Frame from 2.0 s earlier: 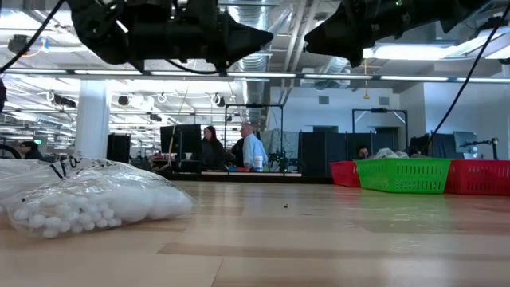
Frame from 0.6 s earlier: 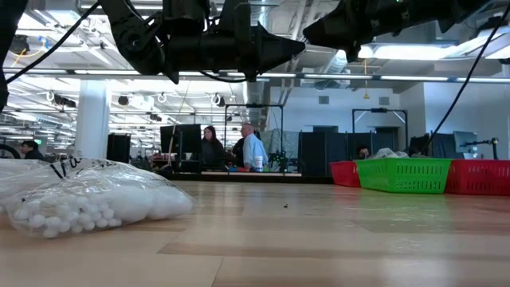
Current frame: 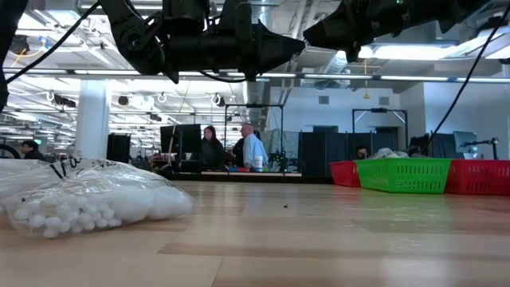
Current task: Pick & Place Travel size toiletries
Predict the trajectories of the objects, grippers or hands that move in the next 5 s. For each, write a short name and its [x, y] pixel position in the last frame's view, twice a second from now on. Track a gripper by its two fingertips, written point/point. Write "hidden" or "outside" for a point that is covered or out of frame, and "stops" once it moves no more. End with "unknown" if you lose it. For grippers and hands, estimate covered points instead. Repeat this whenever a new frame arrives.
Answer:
small clear plastic packet: [293, 61] [307, 69] [336, 120] [372, 140] [394, 147] [403, 153] [405, 159] stops
robot's left gripper: [301, 51]/[303, 46] [287, 74]/[289, 69] [247, 70]/[245, 64] [235, 84]/[233, 77] [231, 89]/[228, 82] [227, 92]/[222, 84] [225, 95]/[221, 87] [193, 122]/[183, 113] [139, 160]/[123, 152] [107, 188]/[91, 183] [113, 202]/[99, 202]
robot's right gripper: [303, 38]/[303, 41] [310, 55]/[310, 58] [334, 107]/[335, 108] [366, 134]/[368, 135] [392, 134]/[394, 135] [396, 150]/[400, 151] [395, 152]/[402, 152] [377, 143]/[384, 145] [351, 120]/[356, 126] [341, 102]/[344, 110] [317, 134]/[319, 137]

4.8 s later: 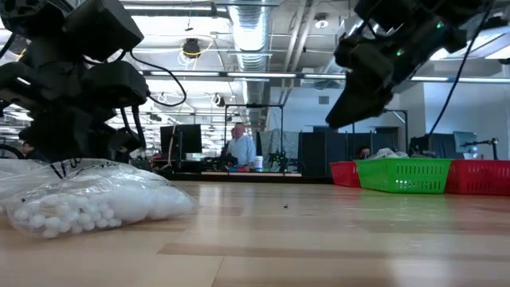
long flat dark packet: hidden [182, 195] [198, 192] [208, 192] [212, 191] [214, 192] [218, 193] [218, 193] [236, 182] [253, 170] [272, 155]
robot's left gripper: [105, 194]/[90, 192] [148, 200]/[140, 203] [173, 189]/[169, 192] [178, 199]/[177, 201] [184, 196]/[184, 196] [187, 194]/[187, 194] [194, 190]/[194, 190] [197, 187]/[197, 187] [206, 159]/[206, 159] [197, 144]/[197, 144] [197, 142]/[197, 142]
robot's right gripper: [327, 122]/[330, 127] [301, 144]/[304, 147] [286, 148]/[289, 150] [279, 145]/[282, 147] [254, 171]/[257, 170] [226, 197]/[230, 192] [229, 202]/[231, 199] [232, 203]/[232, 203] [240, 194]/[240, 194] [260, 155]/[260, 155] [284, 143]/[284, 143]

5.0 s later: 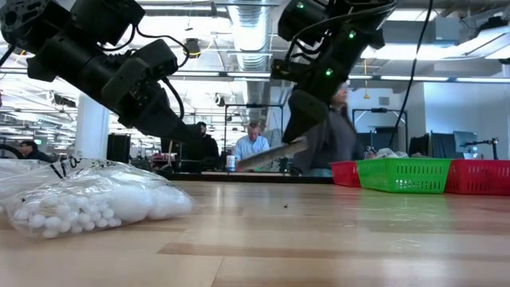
long flat dark packet: [272, 155] [310, 140] [341, 141] [362, 143] [357, 160] [354, 163] stops
robot's left gripper: [197, 142]/[197, 142] [197, 142]/[197, 142] [195, 141]/[195, 141] [194, 141]/[194, 141] [194, 141]/[194, 141] [189, 143]/[189, 143] [158, 157]/[149, 148] [134, 172]/[121, 152] [118, 194]/[105, 172] [105, 198]/[91, 174] [109, 189]/[102, 176]
robot's right gripper: [284, 143]/[284, 143] [317, 127]/[317, 127] [347, 128]/[347, 128] [365, 132]/[365, 132] [372, 139]/[373, 139] [367, 144]/[373, 139] [354, 143]/[359, 138] [346, 140]/[351, 135] stops

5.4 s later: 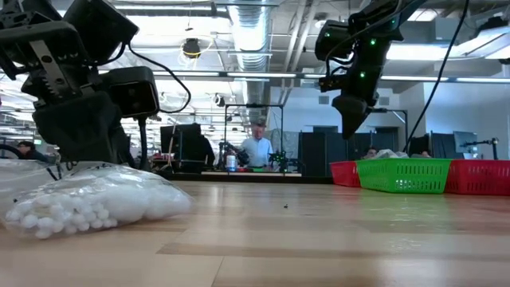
clear bag labelled Vanity Pack: [96, 200] [142, 175] [176, 154] [210, 133] [239, 115] [248, 114] [258, 114] [269, 106] [280, 94] [323, 103] [366, 112]
robot's left gripper: [109, 182]/[109, 181] [152, 136]/[152, 136] [192, 119]/[192, 119] [225, 86]/[225, 86] [238, 76]/[238, 76] [256, 63]/[256, 63] [253, 72]/[253, 72] [253, 75]/[253, 73] [230, 69]/[230, 64] [225, 73]/[225, 67] [228, 68]/[228, 63]
robot's right gripper: [345, 139]/[349, 135] [319, 128]/[321, 131] [311, 116]/[310, 119] [290, 86]/[289, 93] [269, 51]/[267, 60] [262, 73]/[259, 79] [260, 88]/[260, 88] [258, 86]/[258, 86] [275, 74]/[275, 74] [310, 79]/[310, 79] [358, 91]/[358, 91]

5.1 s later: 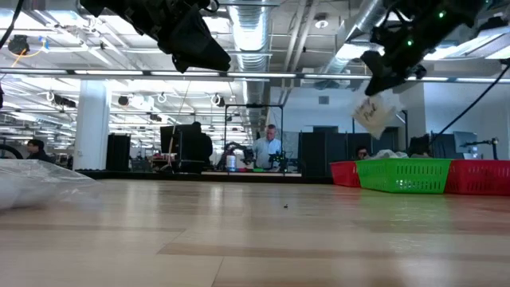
clear bag labelled Vanity Pack: [375, 114] [402, 121] [407, 134] [407, 147] [405, 155] stops
robot's left gripper: [228, 68]/[228, 62] [228, 71]/[228, 65] [227, 73]/[227, 67] [227, 72]/[227, 67] [228, 72]/[228, 66] [228, 71]/[228, 65] [228, 71]/[228, 65] [202, 80]/[198, 69] [126, 129]/[117, 114] [97, 147]/[84, 131] [88, 174]/[72, 158]
robot's right gripper: [365, 94]/[365, 94] [394, 103]/[394, 103] [403, 117]/[403, 117] [399, 134]/[399, 134] [397, 147]/[397, 147] [391, 147]/[396, 145] [375, 140]/[385, 136] [347, 110]/[355, 109] [340, 104]/[348, 103] stops

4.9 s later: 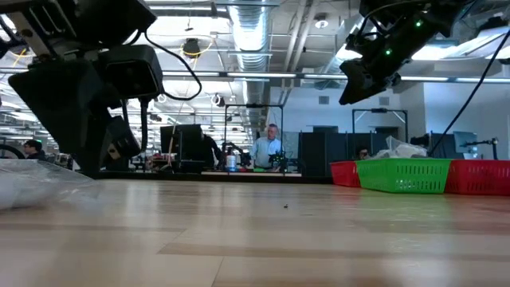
clear bag of white cotton: [32, 184] [32, 184] [32, 185] [32, 187] [29, 184] [57, 181] [117, 164] [207, 126] [253, 92] [272, 67] [275, 62]
robot's left gripper: [91, 171]/[75, 155] [94, 177]/[78, 163] [108, 184]/[76, 164] [99, 207]/[67, 193] [83, 204]/[78, 202] [98, 191]/[97, 191] [183, 155]/[183, 155] [253, 104]/[253, 104] [278, 69]/[278, 69] [288, 44]/[288, 44] [290, 37]/[290, 37]
robot's right gripper: [340, 104]/[348, 103] [340, 104]/[348, 103] [340, 104]/[348, 103] [340, 104]/[348, 103] [340, 104]/[348, 103] [340, 104]/[348, 103] [338, 104]/[346, 104] [322, 91]/[327, 94] [314, 71]/[317, 78] [307, 41]/[308, 52] [283, 46]/[285, 57]

